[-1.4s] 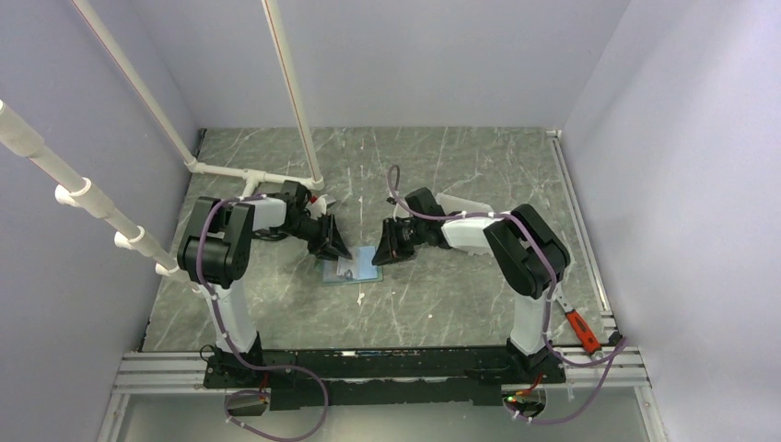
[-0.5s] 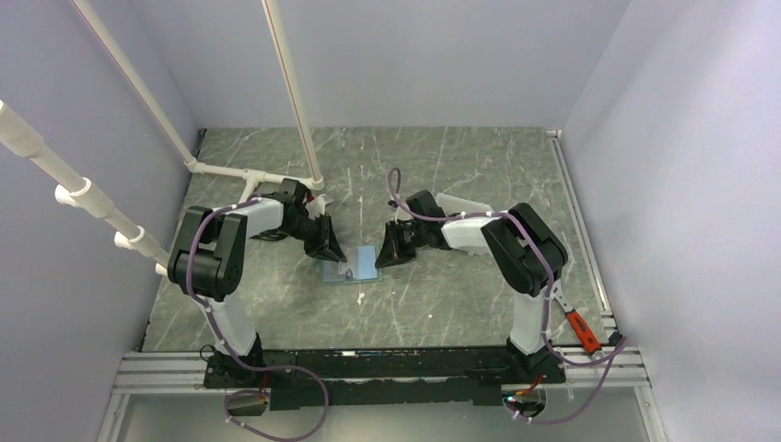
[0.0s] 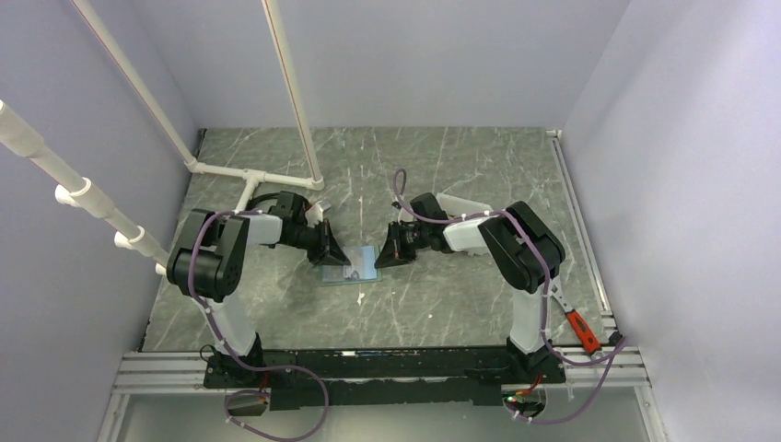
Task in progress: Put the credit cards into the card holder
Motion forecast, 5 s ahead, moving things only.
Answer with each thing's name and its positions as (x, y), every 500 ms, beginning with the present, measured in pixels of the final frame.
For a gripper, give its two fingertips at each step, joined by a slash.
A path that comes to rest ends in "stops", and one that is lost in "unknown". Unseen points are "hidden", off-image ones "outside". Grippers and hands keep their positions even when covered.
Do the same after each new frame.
robot's left gripper: (349, 263)/(349, 263) (346, 266)/(352, 263) (356, 268)/(363, 266) (345, 265)/(355, 264) (350, 269)/(350, 269) (351, 270)/(351, 270) (351, 270)/(351, 270) (351, 270)/(351, 270) (351, 270)/(352, 270) (321, 258)/(328, 257) (292, 219)/(310, 216)
robot's right gripper: (375, 266)/(375, 266) (374, 267)/(374, 267) (375, 267)/(375, 267) (374, 266)/(376, 267) (374, 267)/(378, 268) (373, 266)/(376, 267) (371, 266)/(374, 267) (368, 266)/(372, 267) (359, 260)/(363, 262) (347, 258)/(352, 260) (376, 224)/(387, 225)

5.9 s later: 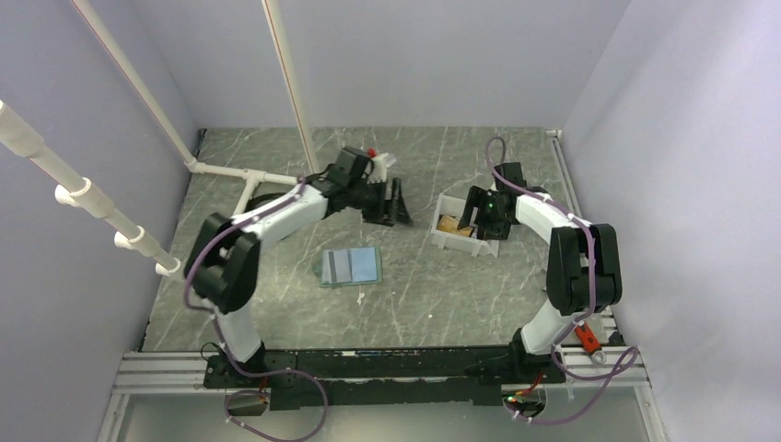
white plastic tray: (466, 226) (467, 226) (473, 228) (478, 229) (477, 231) (469, 232) (471, 231) (467, 229) (458, 227) (454, 229) (451, 233)
robot's left gripper: (393, 223)/(410, 222) (423, 212)/(434, 211) (422, 214)/(438, 212) (446, 211)/(454, 210) (449, 213)/(451, 213) (445, 212)/(445, 212) (449, 211)/(449, 211) (444, 209)/(444, 209) (441, 197)/(441, 197) stops
robot's right gripper: (460, 227)/(484, 236) (458, 224)/(482, 233) (457, 223)/(481, 232) (463, 218)/(487, 227) (465, 224)/(489, 232) (466, 230)/(489, 239) (459, 235)/(486, 245) (446, 222)/(468, 231) (446, 225)/(455, 230) stops

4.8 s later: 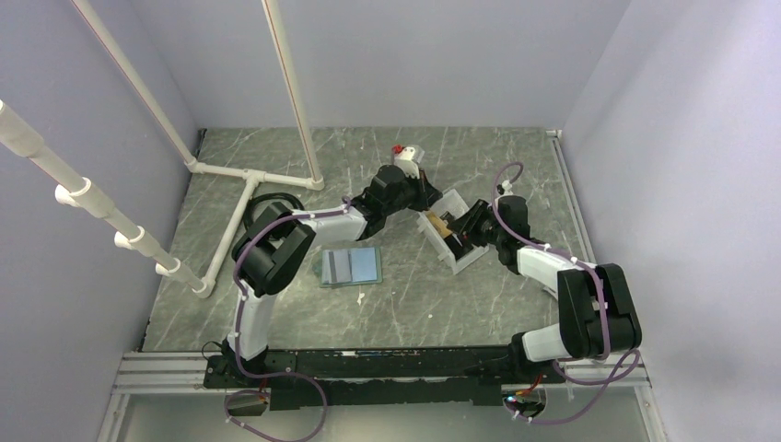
white plastic tray: (454, 231) (445, 239) (444, 245) (444, 245) (444, 245) (444, 245) (445, 246) (446, 247) (448, 247) (455, 243) (462, 238)
orange credit card: (441, 226) (438, 233) (439, 242) (442, 243) (442, 243) (442, 243) (442, 245) (443, 246) (444, 247) (453, 238) (461, 229)
robot's left gripper: (443, 196)/(443, 196) (440, 201)/(440, 201) (450, 211)/(450, 211) (428, 211)/(438, 212) (406, 225)/(415, 223) (414, 225)/(419, 223) (416, 224)/(421, 223) (417, 224)/(422, 223) (417, 230)/(426, 227) (427, 230)/(443, 225) (430, 213)/(447, 214)
robot's right gripper: (448, 225)/(453, 228) (441, 227)/(444, 229) (437, 223)/(440, 225) (436, 221)/(438, 224) (434, 217)/(438, 223) (432, 214)/(437, 224) (436, 222)/(439, 227) (426, 230)/(426, 231) (435, 237)/(435, 237) (464, 228)/(465, 228) (465, 233)/(465, 233)

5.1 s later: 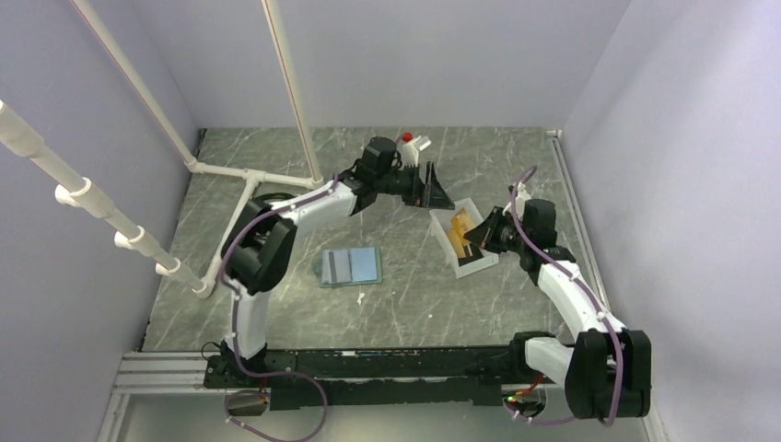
orange credit card: (464, 226) (467, 209) stops
robot's left gripper: (440, 206)/(454, 207) (451, 220)/(457, 217) (458, 214)/(458, 214) (457, 205)/(457, 205) stops
robot's right gripper: (466, 235)/(467, 235) (471, 220)/(471, 220) (466, 226)/(470, 227) (479, 228)/(484, 234) (480, 219)/(482, 222) stops

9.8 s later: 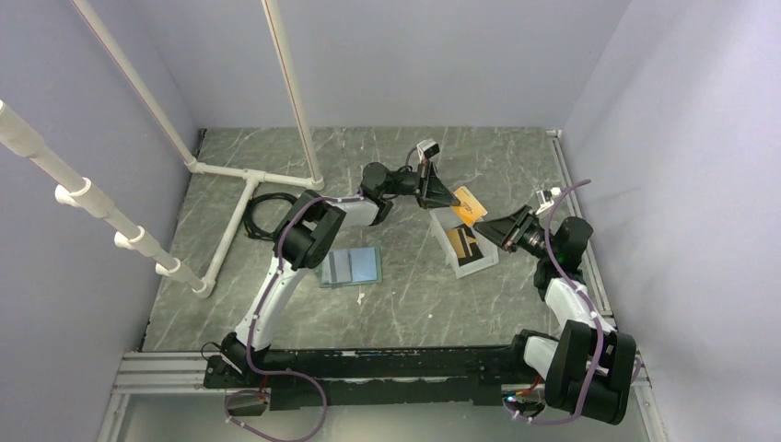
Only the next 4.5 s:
orange credit card: (469, 205) (469, 205) (469, 205) (471, 212) (463, 215) (460, 236) (454, 223) (463, 217) (460, 226) (467, 220)
robot's left gripper: (460, 204)/(460, 204) (461, 203)/(461, 203) (461, 203)/(461, 203) (462, 208)/(462, 208) (456, 212)/(456, 212) (455, 234)/(455, 234) (449, 221)/(449, 221) (456, 214)/(456, 214) stops
robot's right gripper: (475, 224)/(476, 226) (475, 223)/(476, 225) (475, 223)/(476, 224) (479, 220)/(480, 221) (484, 233)/(496, 242) (462, 227)/(478, 240) (468, 224)/(478, 231) (470, 216)/(476, 225) (470, 224)/(470, 225) (477, 220)/(477, 220)

